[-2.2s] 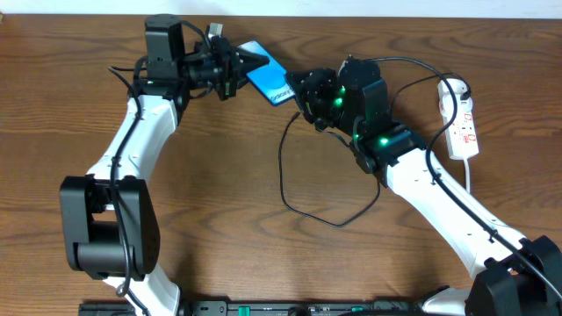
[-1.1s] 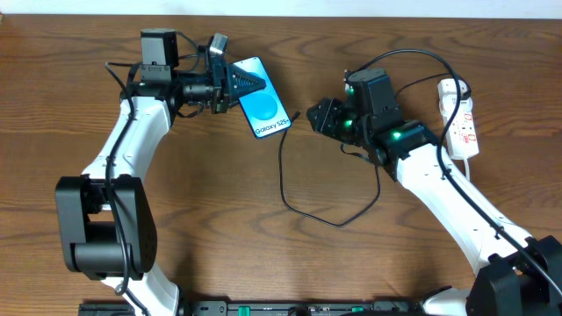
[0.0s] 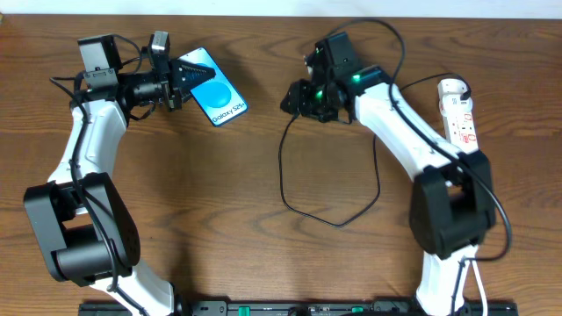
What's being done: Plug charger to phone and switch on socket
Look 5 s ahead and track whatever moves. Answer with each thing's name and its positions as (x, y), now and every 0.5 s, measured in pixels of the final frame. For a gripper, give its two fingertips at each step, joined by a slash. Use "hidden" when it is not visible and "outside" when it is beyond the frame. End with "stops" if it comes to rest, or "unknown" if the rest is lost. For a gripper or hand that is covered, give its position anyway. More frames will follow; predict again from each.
blue-screen Galaxy phone: (212, 87) (212, 87) (212, 87) (212, 87) (212, 87) (212, 87) (217, 89) (226, 84) (232, 77) (237, 72) (242, 72)
robot's left gripper: (213, 73)/(213, 72) (213, 73)/(213, 73) (213, 73)/(213, 72) (213, 73)/(213, 72) (213, 73)/(213, 72) (213, 74)/(213, 73) (218, 75)/(218, 74) (233, 77)/(233, 76) (232, 58)/(231, 57) (245, 59)/(245, 58) (246, 55)/(246, 54)
robot's right gripper: (283, 106)/(301, 111) (284, 126)/(293, 129) (285, 124)/(292, 127) (286, 124)/(290, 126) (287, 122)/(287, 122) (285, 122)/(285, 122) (294, 121)/(294, 121) (299, 140)/(299, 140) (276, 152)/(276, 152) (271, 140)/(271, 140) (271, 140)/(271, 140)

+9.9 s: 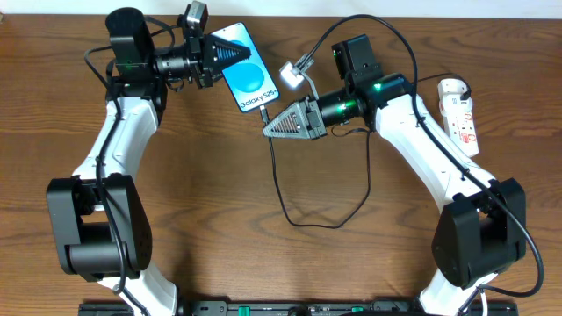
blue-screen Galaxy phone: (245, 68) (246, 67) (246, 66) (246, 66) (247, 68) (252, 72) (253, 83) (253, 95) (253, 110) (248, 134) (244, 151)
black charging cable: (348, 154) (349, 154) (351, 154) (351, 154) (350, 155) (350, 158) (351, 163) (352, 168) (354, 173) (358, 181) (361, 187)
robot's left gripper: (249, 53)/(249, 52) (249, 52)/(249, 51) (249, 51)/(248, 50) (249, 51)/(249, 50) (250, 51)/(250, 50) (259, 58)/(259, 57) (257, 72)/(256, 71) (258, 91)/(258, 90) (256, 93)/(257, 93) (250, 127)/(250, 126) (242, 142)/(243, 141)
robot's right gripper: (266, 130)/(266, 130) (267, 129)/(267, 129) (272, 125)/(272, 125) (269, 123)/(269, 123) (269, 123)/(269, 123) (272, 132)/(273, 131) (289, 118)/(292, 117) (291, 122)/(298, 122) (295, 125)/(305, 125) stops

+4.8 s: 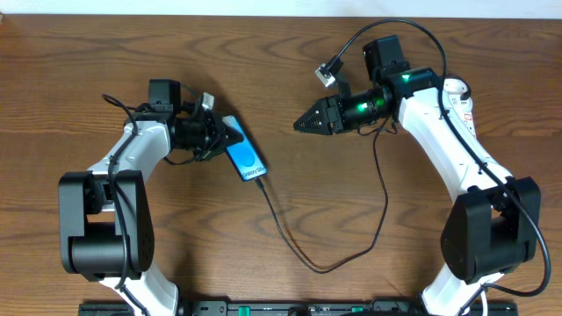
blue-screen Galaxy phone: (241, 148) (249, 155) (249, 157) (249, 159) (249, 161) (247, 162) stops
robot's left gripper: (241, 139)/(241, 139) (247, 147)/(248, 146) (247, 148)/(248, 147) (247, 153)/(248, 152) (246, 154)/(249, 152) (243, 156)/(251, 150) (239, 158)/(252, 149) (234, 165)/(249, 154) (223, 167)/(239, 157) (215, 162)/(232, 153) (201, 147)/(221, 138)

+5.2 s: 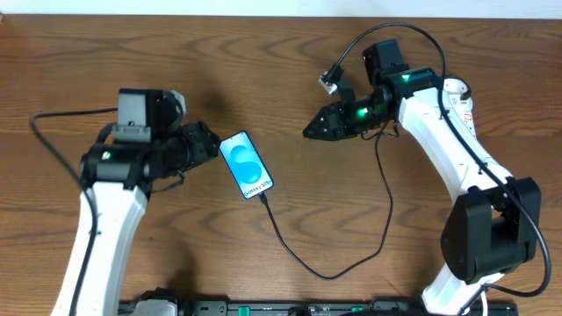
robot's left gripper: (197, 150)/(217, 141) (192, 151)/(213, 143) (184, 154)/(220, 140) stops
robot's right gripper: (306, 133)/(315, 132) (366, 111)/(374, 111) (463, 107)/(463, 107) (499, 100)/(499, 100) (493, 107)/(493, 107) (488, 114)/(488, 114) (484, 117)/(484, 117) (481, 119)/(481, 119) (480, 114)/(480, 114) (479, 112)/(479, 112) (475, 112)/(475, 112)

